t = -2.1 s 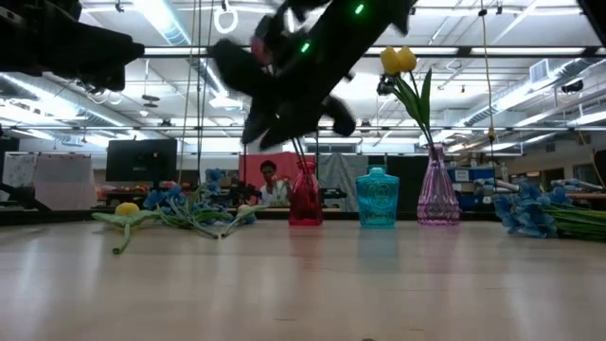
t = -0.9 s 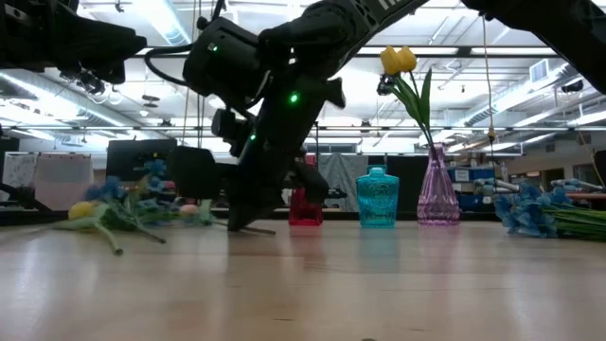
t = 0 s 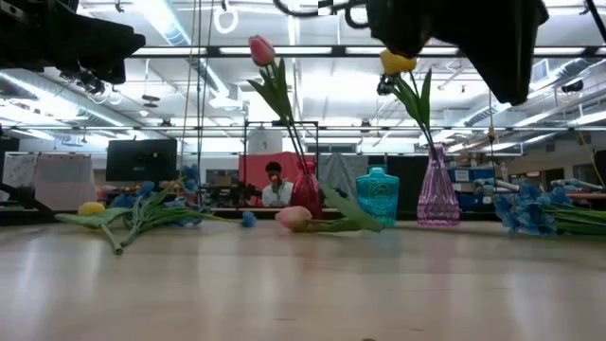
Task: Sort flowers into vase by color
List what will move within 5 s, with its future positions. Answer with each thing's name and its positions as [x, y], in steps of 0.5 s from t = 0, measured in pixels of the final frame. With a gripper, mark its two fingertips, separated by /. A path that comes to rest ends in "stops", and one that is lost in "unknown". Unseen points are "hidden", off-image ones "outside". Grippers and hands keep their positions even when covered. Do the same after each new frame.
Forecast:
pink tulip: [352, 220] [371, 226] [371, 226] [387, 180] [372, 109] [331, 88] [300, 69] [294, 89] [292, 103] [291, 117] [291, 119]
robot's right gripper: [508, 102]/[518, 104] [379, 200]/[397, 202] [382, 240]/[387, 238] [424, 177]/[424, 177] [376, 112]/[377, 112] [326, 85]/[327, 85] [296, 62]/[296, 62] [295, 89]/[295, 89] [295, 105]/[302, 106] [320, 97]/[331, 103] [555, 131]/[571, 132]

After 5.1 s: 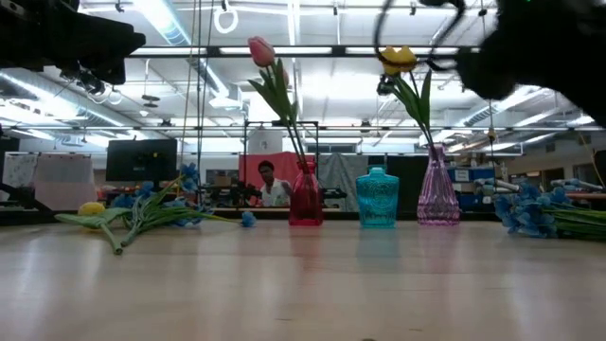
blue flower bunch: [552, 214] [552, 214] [523, 214] [490, 203] [441, 147] [392, 90] [353, 52] [354, 88] stops
robot's right gripper: outside outside outside [580, 213]/[581, 213] [389, 113]/[389, 113] [357, 78]/[357, 78] [362, 105]/[362, 105] [371, 135]/[375, 135] [382, 141]/[395, 142] [376, 101]/[390, 107] [307, 74]/[321, 86]

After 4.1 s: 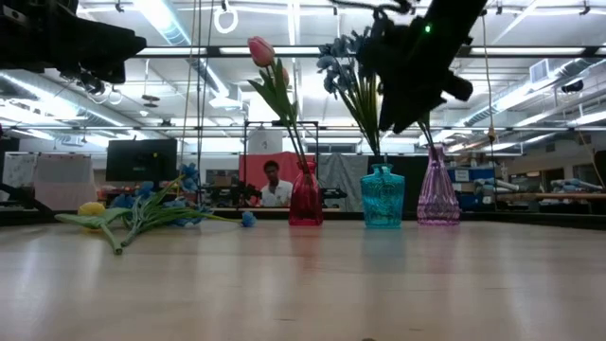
blue flower bunch: [163, 208] [163, 208] [163, 208] [163, 208] [163, 208] [167, 209] [161, 211] [190, 210] [276, 208] [330, 213] [341, 214]
yellow tulip: [97, 220] [97, 220] [97, 220] [97, 220] [97, 220] [97, 220] [78, 223] [48, 228] stops
robot's right gripper: [381, 131]/[394, 133] [366, 88]/[380, 96] [287, 76]/[302, 88] [204, 125]/[225, 135] [135, 198]/[161, 202] [117, 216]/[143, 216] [175, 251]/[188, 248] [301, 228]/[301, 228] [411, 180]/[411, 180] [467, 181]/[469, 177] [411, 224]/[420, 218]

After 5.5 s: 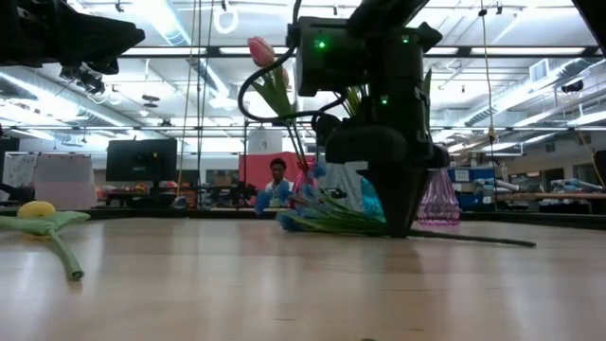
blue flower bunch: [343, 214] [383, 192] [393, 68] [409, 8] [409, 43] [404, 29] [399, 15] [394, 2] [392, 15] [383, 40] [382, 58]
robot's right gripper: [398, 240]/[402, 239] [460, 194]/[461, 194] [471, 74]/[472, 74] [411, 37]/[411, 37] [404, 79]/[405, 79] [379, 88]/[380, 88] outside [390, 17]/[390, 17] [393, 67]/[393, 67] [374, 81]/[374, 81] [377, 90]/[378, 91]

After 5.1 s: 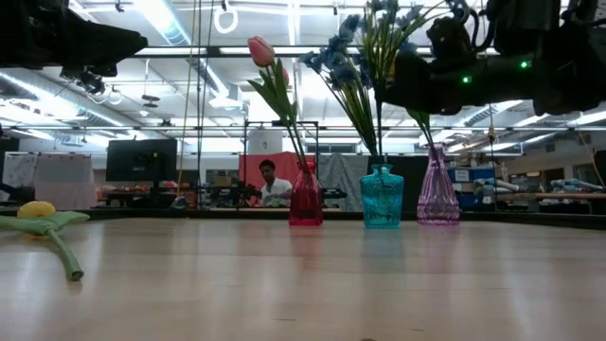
blue flower bunch: [351, 89] [351, 90] [351, 90] [351, 90] [351, 90] [358, 90] [363, 91] stops
blue flower bunch: [383, 61] [368, 51] [352, 44] [337, 46] [343, 56] [365, 59] [380, 66] [396, 74] [398, 76] [390, 76] [399, 81]
teal glass vase: [383, 198] [383, 198] [383, 198] [383, 198] [383, 198] [388, 198] [393, 198] [398, 197] stops
robot's left gripper: [146, 43]/[141, 40] [146, 44]/[141, 41] [146, 44]/[141, 41] [146, 47]/[141, 45] [146, 39]/[141, 36] [147, 41]/[142, 38] [147, 41]/[142, 38] [147, 41]/[142, 38] [147, 37]/[143, 34] [144, 22]/[139, 15] [145, 27]/[140, 22]
robot's right gripper: [376, 96]/[377, 96] [374, 81]/[374, 81] [358, 80]/[359, 80] [347, 98]/[347, 98] [355, 108]/[355, 108] [370, 106]/[370, 106] [377, 102]/[377, 102] [384, 131]/[392, 132] [381, 108]/[396, 111] [382, 104]/[395, 108] [401, 119]/[413, 124]

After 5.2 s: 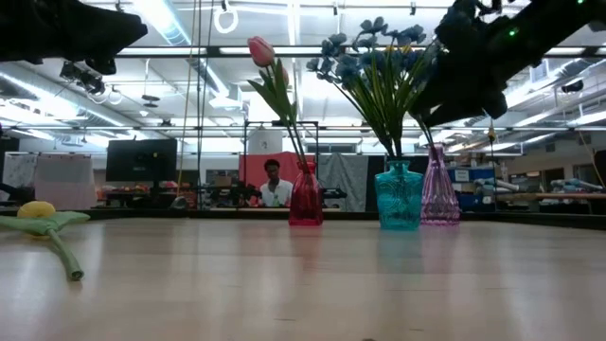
yellow tulip: [45, 230] [45, 230] [45, 230] [45, 230] [45, 230] [42, 231] [110, 174] [143, 169] [175, 157] [211, 139] [232, 129]
robot's left gripper: [145, 30]/[141, 24] [161, 58]/[153, 50] [109, 117]/[88, 109] [83, 172]/[59, 170] [96, 197]/[73, 199] [80, 232]/[54, 237] [119, 188]/[117, 188] [168, 156]/[167, 156] [202, 154]/[202, 154] [233, 130]/[233, 130] [247, 112]/[236, 117]
robot's right gripper: [409, 112]/[423, 124] [428, 72]/[436, 97] [424, 39]/[427, 76] [408, 71]/[414, 104] [381, 98]/[391, 125] [376, 94]/[385, 122] [333, 38]/[341, 80] [259, 77]/[276, 99] [240, 129]/[257, 140] [249, 137]/[259, 142] [267, 153]/[268, 153]

